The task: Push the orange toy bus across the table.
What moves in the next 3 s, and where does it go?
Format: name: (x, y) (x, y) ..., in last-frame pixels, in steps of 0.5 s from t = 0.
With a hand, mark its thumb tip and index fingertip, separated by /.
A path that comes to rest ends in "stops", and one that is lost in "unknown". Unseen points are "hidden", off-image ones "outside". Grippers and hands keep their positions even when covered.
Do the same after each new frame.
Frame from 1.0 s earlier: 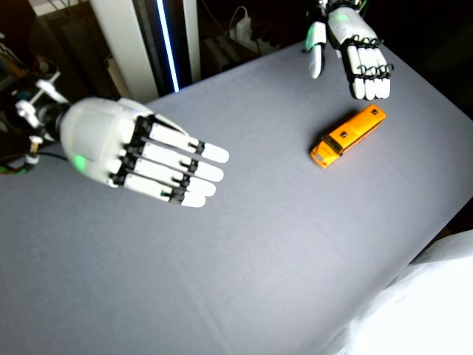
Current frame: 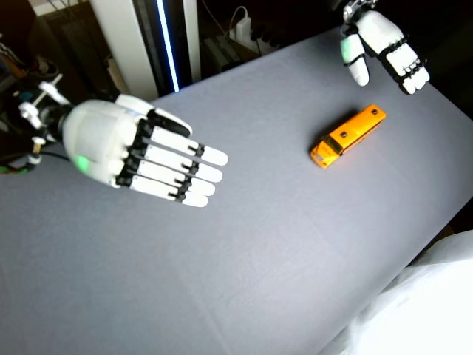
orange toy bus: (348, 135) (348, 135) (347, 136) (311, 162) (280, 186) (251, 207) (222, 229)
left robot hand: (190, 132)/(226, 160) (191, 133)/(227, 158) (191, 133)/(228, 158) (191, 133)/(228, 158) (184, 127)/(224, 150) (172, 117)/(218, 135) (160, 108)/(211, 121)
right robot hand: (364, 84)/(411, 92) (359, 91)/(400, 101) (341, 100)/(382, 111) (333, 99)/(376, 115) (331, 86)/(380, 101) (332, 65)/(391, 75) (333, 44)/(401, 49)

